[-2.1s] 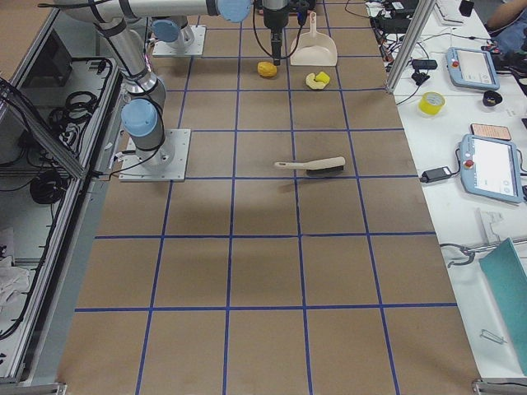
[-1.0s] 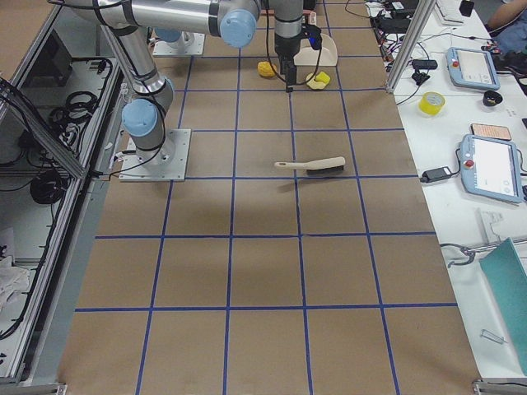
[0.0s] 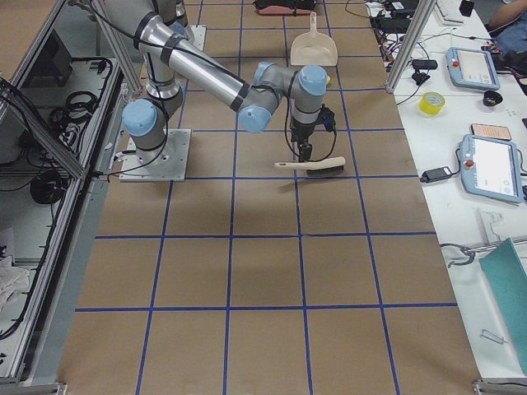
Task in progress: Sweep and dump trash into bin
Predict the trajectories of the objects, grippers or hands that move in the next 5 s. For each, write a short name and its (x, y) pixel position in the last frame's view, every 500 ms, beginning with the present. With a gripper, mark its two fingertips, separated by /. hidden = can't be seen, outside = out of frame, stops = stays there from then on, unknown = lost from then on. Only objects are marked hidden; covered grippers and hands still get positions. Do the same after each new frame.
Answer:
cream hand brush with dark bristles: (313, 166) (313, 166) (313, 166) (315, 157) (317, 148) (318, 135) (316, 112) (314, 94) (312, 89) (311, 83) (311, 74)
yellow sponge piece: (323, 78) (323, 78) (323, 78) (323, 78) (323, 78) (323, 78) (323, 78) (323, 78) (323, 78) (321, 74) (317, 66)
pale curved peel: hidden hidden (313, 82) hidden hidden hidden hidden (313, 82) (312, 81) (311, 76) (307, 68)
robot's left gripper: (311, 12)/(295, 18) (318, 15)/(301, 19) (320, 21)/(304, 24) (318, 26)/(302, 27) (319, 31)/(303, 32) (319, 37)/(303, 39) (318, 39)/(301, 40) (321, 36)/(305, 37) (319, 38)/(303, 39) (316, 41)/(306, 42) (312, 42)/(310, 42)
robot's right gripper: (294, 143)/(300, 161) (289, 152)/(295, 171) (290, 160)/(294, 173) (290, 166)/(291, 171) (294, 160)/(296, 165) (297, 134)/(298, 139) (295, 106)/(295, 110) (294, 89)/(294, 93) (293, 85)/(293, 89) (291, 82)/(291, 85) (290, 72)/(290, 75)

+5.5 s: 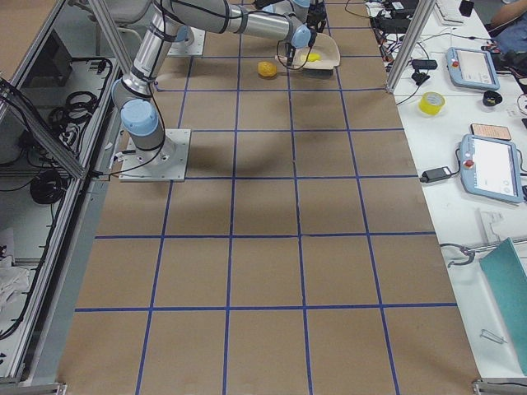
cream hand brush with dark bristles: (311, 65) (310, 61) (309, 57) (294, 65) (275, 76) (271, 75) (268, 71) (268, 67) (272, 59) (275, 52) (279, 52)
beige dustpan: (316, 47) (316, 46) (315, 44) (300, 44) (280, 44) (276, 44) (276, 45) (276, 45) (276, 44) (276, 44) (280, 39)
orange potato-like lump: (267, 69) (267, 69) (267, 69) (267, 69) (267, 69) (267, 69) (267, 68) (270, 64) (277, 55) (285, 46) (291, 39)
yellow sponge piece: (313, 58) (311, 50) (309, 44) (293, 46) (273, 49) (270, 49) (271, 48) (271, 46) (273, 43) (274, 40) (277, 35)
pale curved peel: (304, 59) (303, 53) (302, 48) (287, 50) (269, 52) (266, 52) (266, 52) (266, 51) (266, 47) (267, 44) (271, 40)
robot's left gripper: (312, 41)/(310, 41) (313, 38)/(311, 38) (306, 35)/(305, 35) (290, 34)/(289, 34) (277, 35)/(275, 35) (276, 36)/(274, 36) (276, 37)/(274, 37) (275, 37)/(274, 37) (275, 37)/(274, 37) (276, 36)/(275, 36) (279, 33)/(277, 33)
robot's right gripper: (290, 60)/(289, 63) (288, 51)/(287, 55) (293, 53)/(292, 57) (281, 67)/(280, 70) (257, 71)/(256, 74) (251, 67)/(250, 70) (250, 65)/(249, 69) (249, 59)/(248, 62) (256, 46)/(254, 50) (259, 40)/(257, 44) (261, 45)/(259, 48)

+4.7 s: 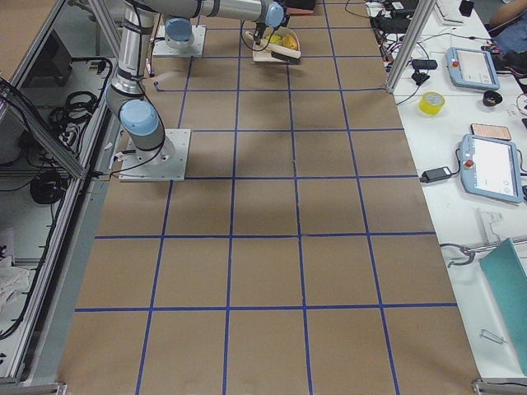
cream hand brush with dark bristles: (277, 49) (281, 54) (286, 59) (297, 88) (308, 116) (319, 144) (319, 153) (320, 158) (320, 161) stops
beige dustpan: (276, 44) (283, 36) (290, 29) hidden hidden hidden hidden hidden hidden hidden (317, 6)
orange potato-like lump: (288, 43) (294, 36) (299, 29) hidden hidden hidden hidden hidden hidden hidden hidden
yellow sponge piece: (275, 39) (278, 33) (282, 27) hidden hidden hidden hidden hidden hidden hidden hidden
pale curved peel: (267, 43) (274, 38) (280, 34) hidden hidden hidden hidden hidden hidden hidden hidden
robot's left gripper: (277, 35)/(275, 35) (281, 30)/(280, 30) (288, 4)/(286, 5) outside outside outside outside outside outside outside outside
robot's right gripper: (260, 42)/(258, 45) (263, 48)/(261, 51) (274, 60)/(273, 64) (288, 86)/(288, 91) (296, 124)/(297, 129) (297, 143)/(297, 148) (297, 152)/(298, 157) (298, 157)/(298, 162) (298, 160)/(299, 165) (299, 161)/(300, 166) (300, 157)/(301, 169)

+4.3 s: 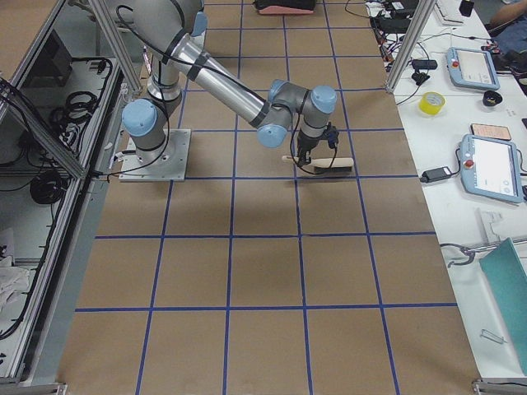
beige dustpan: hidden hidden (318, 16) (318, 30) (317, 38) (316, 46) (317, 50) (317, 52) stops
robot's left gripper: outside outside (319, 12)/(318, 12) (318, 31)/(316, 31) (316, 39)/(315, 39) (318, 40)/(312, 40) (320, 36)/(309, 38) (312, 18)/(301, 20) outside/(293, 1) outside outside
robot's right gripper: (299, 161)/(299, 166) (300, 159)/(301, 167) (301, 155)/(302, 168) (303, 128)/(303, 146) (298, 84)/(297, 102) (290, 65)/(289, 82) (287, 60)/(286, 77) stops

